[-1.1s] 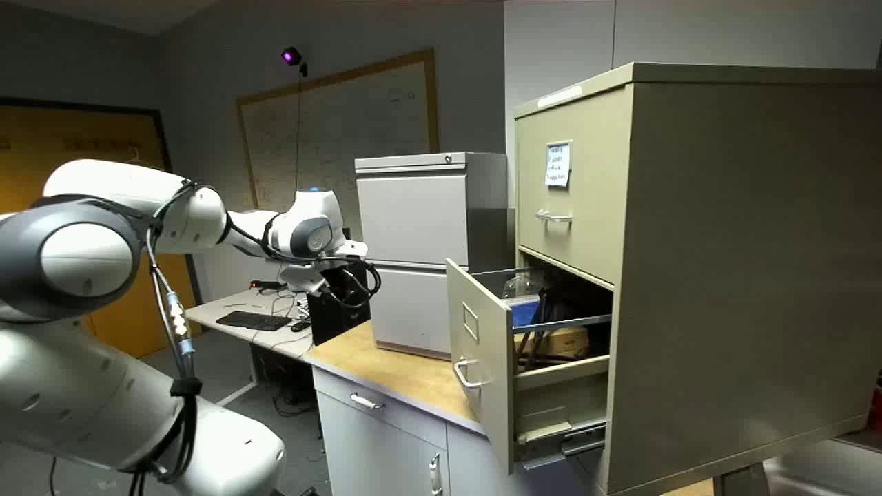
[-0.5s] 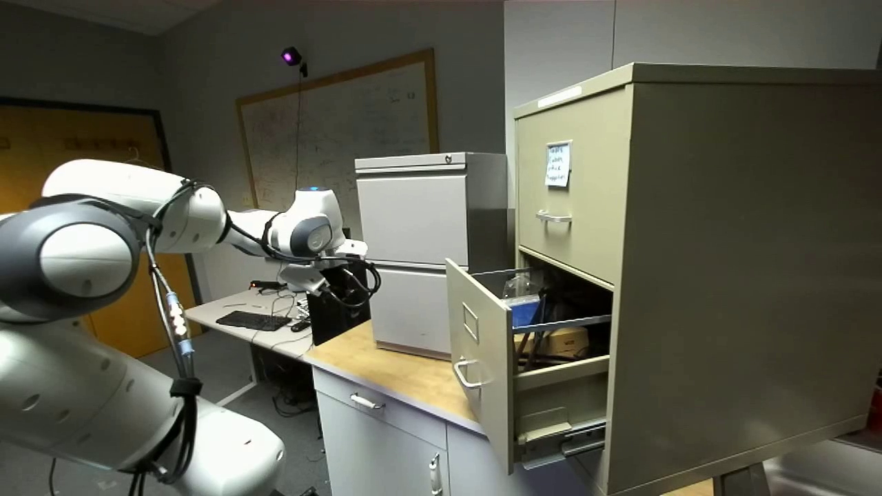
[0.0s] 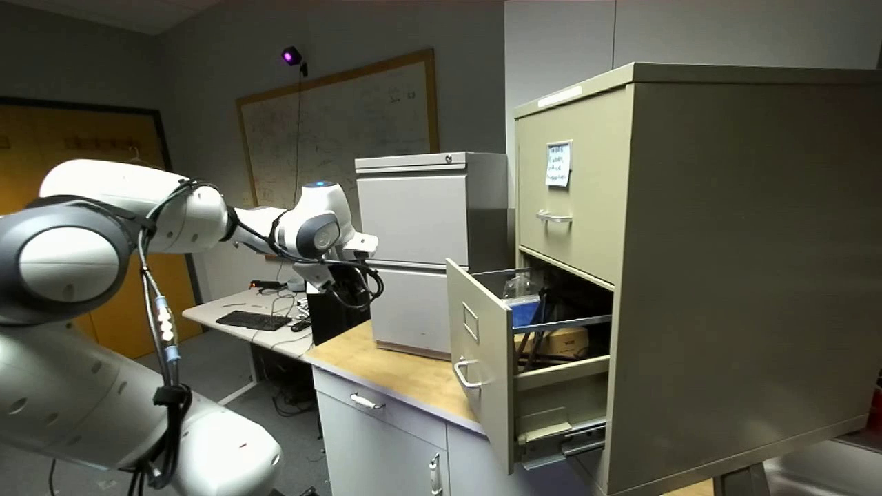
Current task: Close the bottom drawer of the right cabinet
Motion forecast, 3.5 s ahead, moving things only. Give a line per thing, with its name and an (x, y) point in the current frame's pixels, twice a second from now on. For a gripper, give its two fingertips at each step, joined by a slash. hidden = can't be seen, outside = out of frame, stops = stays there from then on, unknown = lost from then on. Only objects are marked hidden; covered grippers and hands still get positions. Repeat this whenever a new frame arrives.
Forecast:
beige metal file drawer: (524, 361) (524, 361) (524, 361) (525, 361) (531, 359) (545, 355) (558, 352) (567, 349)
gripper: (365, 315)/(354, 306) (394, 314)/(394, 312) (427, 322)/(427, 322) (449, 326)/(449, 326) (461, 322)/(461, 322) (490, 316)/(491, 316) (519, 310)/(519, 310) (534, 307)/(534, 307)

